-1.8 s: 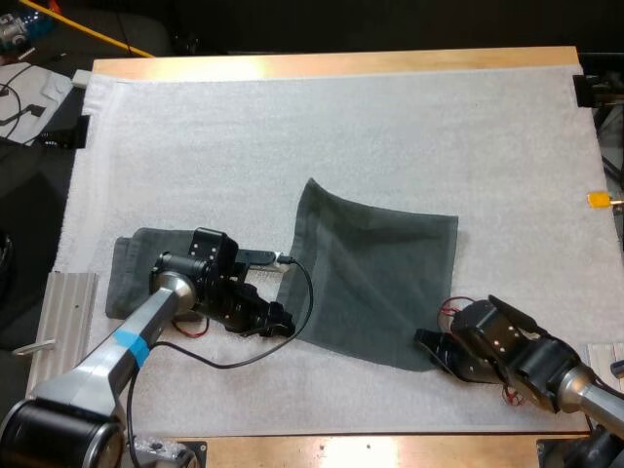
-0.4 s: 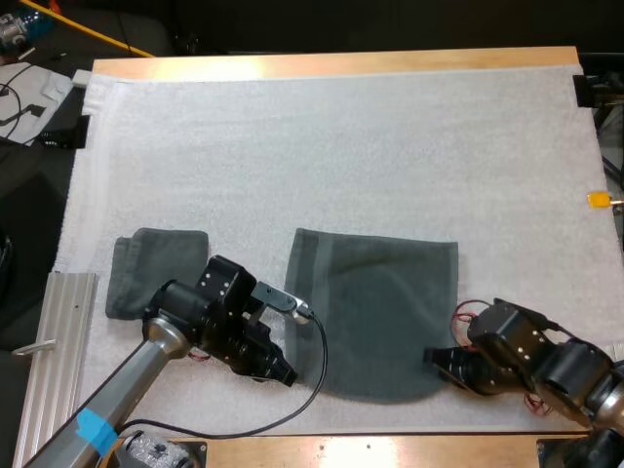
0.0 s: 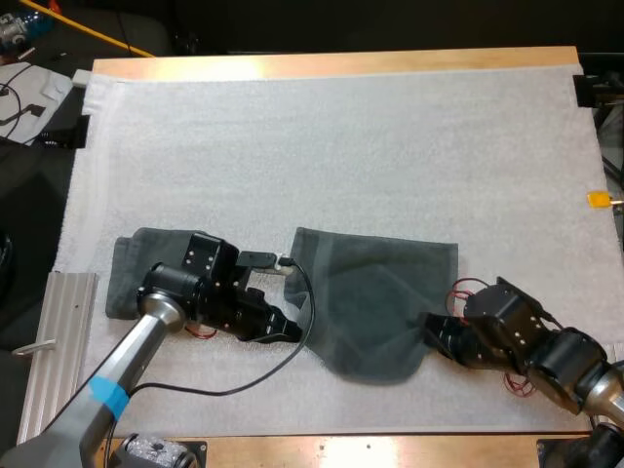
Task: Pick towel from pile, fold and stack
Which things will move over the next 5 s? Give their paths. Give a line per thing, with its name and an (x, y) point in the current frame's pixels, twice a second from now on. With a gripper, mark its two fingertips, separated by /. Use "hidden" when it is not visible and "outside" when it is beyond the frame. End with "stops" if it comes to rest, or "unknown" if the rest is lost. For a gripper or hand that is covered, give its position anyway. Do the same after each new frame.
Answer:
dark grey towel: (371, 301) (375, 283) (376, 274) stops
left gripper: (302, 333)/(299, 337) (315, 300)/(313, 304) (319, 276)/(317, 279) (318, 263)/(314, 266) (330, 258)/(311, 259) (329, 254)/(306, 257) (305, 283)/(284, 291) (289, 313)/(268, 328) (278, 339)/(255, 361) stops
right gripper: (421, 319)/(422, 324) (444, 272)/(444, 278) (453, 239)/(453, 244) (447, 227)/(450, 233) (427, 220)/(439, 236) (430, 230)/(447, 251) (449, 244)/(464, 264) (464, 267)/(477, 286) (478, 294)/(490, 312) (462, 278)/(474, 294) (460, 259)/(467, 274)

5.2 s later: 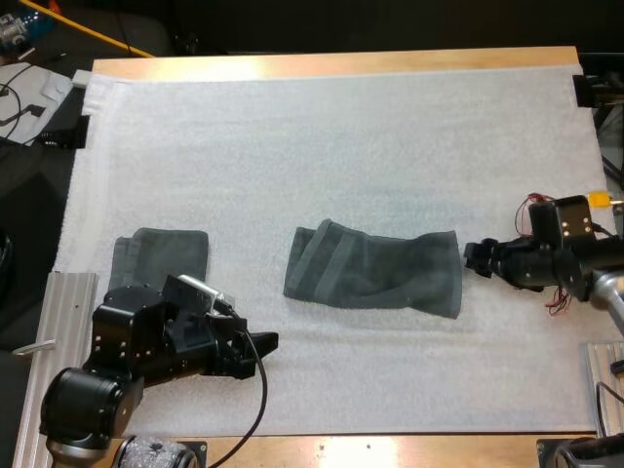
dark grey towel: (374, 269) (374, 269) (374, 269) (383, 271) (416, 274) (439, 273) (424, 274) (410, 276) (404, 277) stops
right gripper: (466, 251)/(468, 265) (456, 250)/(452, 267) (445, 250)/(436, 269) (440, 256)/(433, 271) (455, 264)/(453, 269) (456, 262)/(456, 267) (419, 260)/(419, 267) (382, 259)/(382, 266) (353, 267)/(352, 281) (347, 274)/(352, 291) (354, 277)/(370, 291)

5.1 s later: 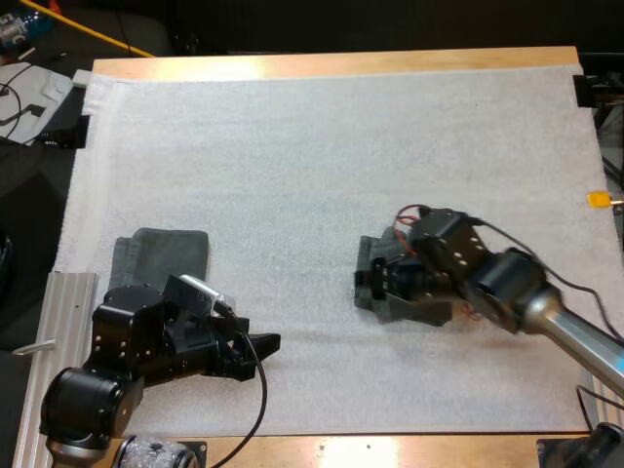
dark grey towel: (404, 277) (404, 277) (404, 277) (404, 277) (404, 277) (404, 277) (405, 277) (407, 277) (409, 277) (411, 278) (354, 264)
left gripper: (280, 341)/(254, 366) (280, 341)/(254, 367) (290, 315)/(264, 339) (328, 298)/(302, 314) (349, 288)/(327, 292) (365, 279)/(348, 271) (379, 280)/(360, 270) (392, 285)/(370, 274) (406, 289)/(383, 277) (402, 292)/(394, 287) (355, 275)/(351, 275)
right gripper: (356, 278)/(373, 291) (414, 305)/(435, 324) (460, 318)/(476, 347) (469, 321)/(483, 351) (470, 323)/(483, 353) (472, 325)/(484, 354) stops

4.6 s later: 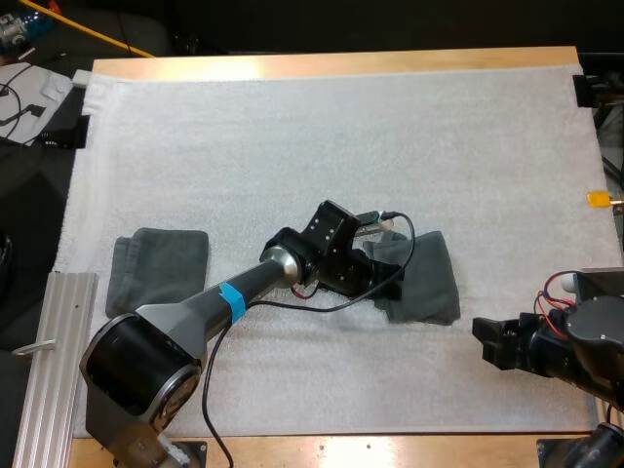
dark grey towel: (411, 278) (339, 260) (258, 250) (184, 253) (156, 259) (147, 266) (144, 271) (142, 276) stops
left gripper: (401, 292)/(396, 290) (344, 270)/(340, 271) (284, 257)/(280, 260) (224, 258)/(220, 261) (190, 256)/(186, 259) (185, 259)/(178, 263) (190, 264)/(175, 270) (194, 268)/(173, 276) (198, 274)/(176, 284) (196, 251)/(177, 262) (196, 239)/(178, 250)
right gripper: (473, 327)/(485, 356) (473, 327)/(485, 356) (474, 327)/(485, 356) (473, 327)/(485, 356) (471, 330)/(484, 359) (467, 334)/(482, 362) stops

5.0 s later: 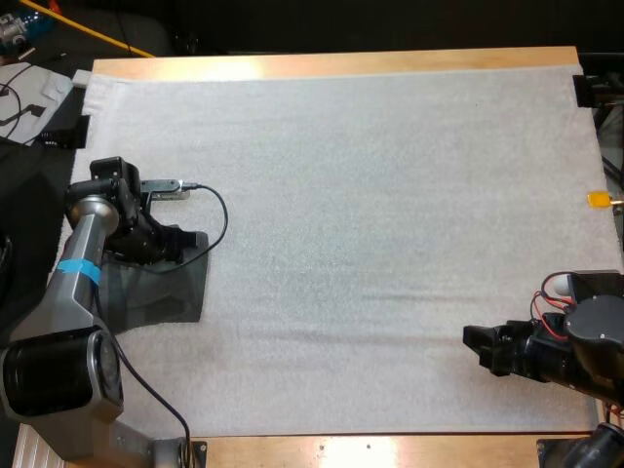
left gripper: (196, 239)/(178, 250) (190, 221)/(171, 227) (206, 220)/(186, 214) (223, 234)/(204, 218) (222, 249)/(202, 230) (209, 281)/(181, 255) (191, 328)/(152, 307) (173, 377)/(124, 364) (170, 375)/(118, 365) (178, 343)/(127, 335) (186, 336)/(137, 328)
right gripper: (463, 334)/(481, 362) (459, 326)/(479, 356) (451, 301)/(465, 332) (466, 257)/(469, 284) (536, 233)/(530, 253) (592, 270)/(574, 307) (608, 318)/(597, 345) (615, 365)/(616, 374) (619, 362)/(622, 366) (616, 331)/(622, 335) (599, 320)/(622, 322)

